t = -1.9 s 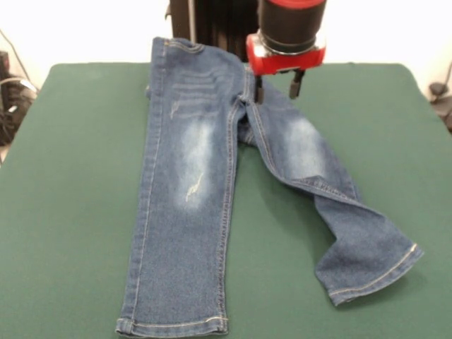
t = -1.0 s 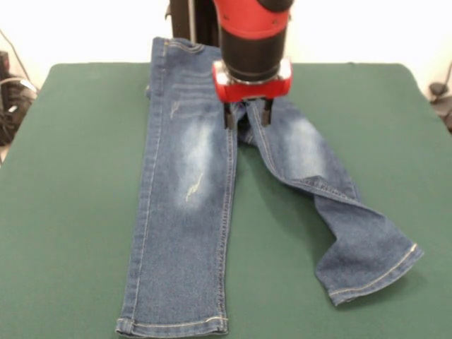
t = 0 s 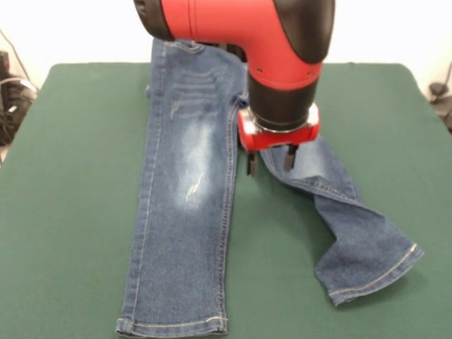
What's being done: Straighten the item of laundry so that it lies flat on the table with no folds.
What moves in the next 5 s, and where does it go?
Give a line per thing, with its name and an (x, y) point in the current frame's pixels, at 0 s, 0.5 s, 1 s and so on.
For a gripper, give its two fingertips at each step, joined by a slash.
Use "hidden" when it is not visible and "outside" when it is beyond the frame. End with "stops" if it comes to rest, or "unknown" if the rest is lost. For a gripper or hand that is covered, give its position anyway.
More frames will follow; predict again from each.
gripper: (289, 175)/(262, 178) (308, 192)/(281, 196) (334, 196)/(308, 202) (341, 196)/(315, 202) (341, 199)/(314, 204) (332, 203)/(323, 204) (328, 205)/(328, 205) stops

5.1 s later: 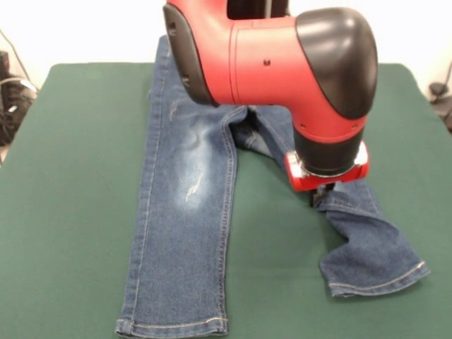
blue jeans: (242, 188) (238, 190) (234, 193) (234, 193) (234, 193) (232, 194) stops
gripper: (325, 206)/(325, 206) (300, 210)/(300, 210) (272, 208)/(272, 208) (271, 208)/(271, 208) (271, 211)/(271, 211) (271, 203)/(271, 203) (260, 198)/(251, 199) (266, 196)/(235, 200) (282, 205)/(251, 209) (308, 217)/(276, 223) (307, 229)/(277, 235)

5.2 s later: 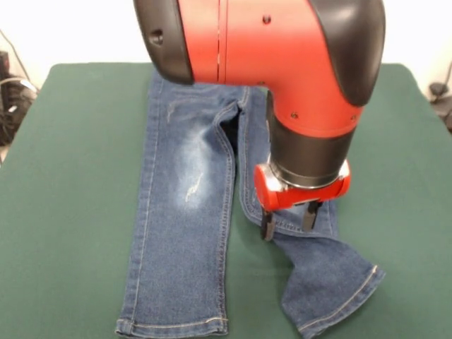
gripper: (306, 233)/(276, 239) (313, 239)/(284, 245) (327, 237)/(298, 244) (334, 237)/(305, 244) (345, 232)/(316, 240) (360, 220)/(329, 228) (365, 221)/(331, 230) (364, 224)/(330, 232) (364, 225)/(330, 233) (369, 230)/(337, 239) (375, 248)/(346, 257)

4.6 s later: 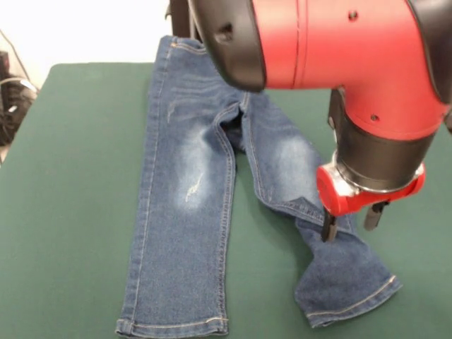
gripper: (371, 233)/(339, 242) (374, 251)/(345, 260) (354, 267)/(354, 267) (356, 268)/(356, 268) (351, 268)/(351, 268) (324, 278)/(324, 278) (326, 278)/(326, 278) (328, 276)/(328, 276) (328, 268)/(328, 268) (325, 269)/(325, 269) (318, 270)/(318, 270)

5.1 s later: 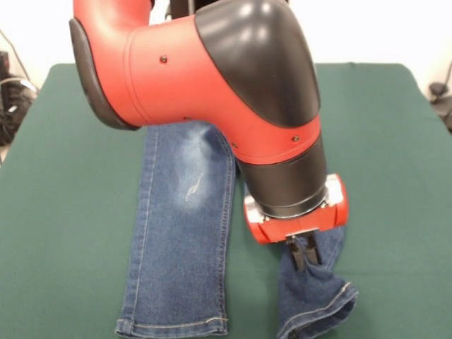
gripper: (314, 271)/(314, 271) (307, 271)/(307, 271) (298, 273)/(298, 273) (292, 276)/(292, 276) (291, 276)/(291, 276) (282, 276)/(282, 276) (268, 276)/(268, 276) (249, 278)/(249, 278) (233, 280)/(233, 280) (230, 280)/(214, 282) (210, 278)/(176, 282)

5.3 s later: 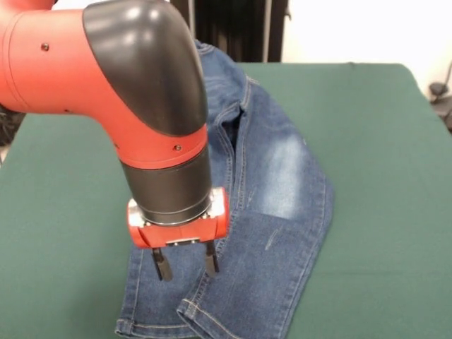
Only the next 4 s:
gripper: (210, 277)/(175, 281) (238, 248)/(203, 253) (263, 235)/(226, 242) (255, 226)/(217, 232) (246, 206)/(209, 212) (249, 210)/(214, 215) (252, 189)/(219, 195) (252, 160)/(220, 165) (248, 147)/(216, 151)

